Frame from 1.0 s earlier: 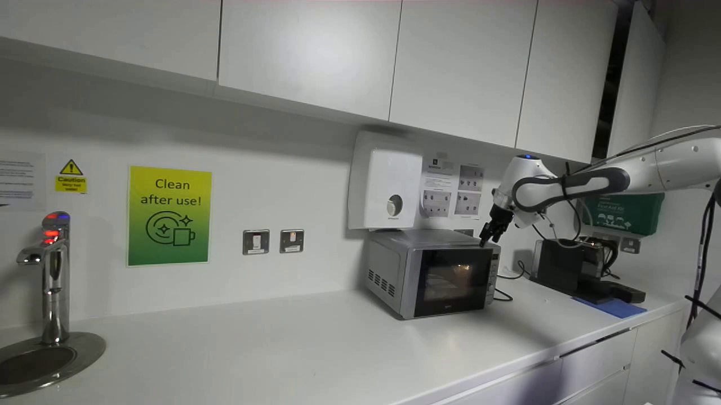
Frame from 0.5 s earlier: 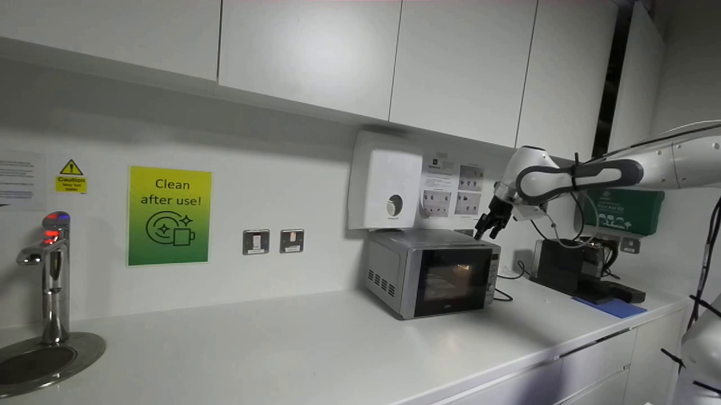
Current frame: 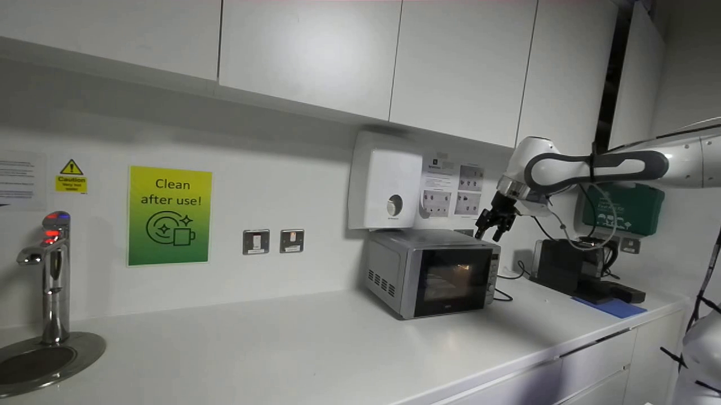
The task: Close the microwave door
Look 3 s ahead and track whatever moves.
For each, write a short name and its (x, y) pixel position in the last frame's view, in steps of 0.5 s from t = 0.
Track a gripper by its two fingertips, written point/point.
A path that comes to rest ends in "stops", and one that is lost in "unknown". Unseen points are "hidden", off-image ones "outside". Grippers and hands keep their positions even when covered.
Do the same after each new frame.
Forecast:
gripper: (494, 240)/(477, 240) (504, 248)/(488, 248) (521, 252)/(505, 254) (540, 253)/(522, 254) (556, 255)/(537, 255) (564, 259)/(544, 258) (564, 260)/(544, 259)

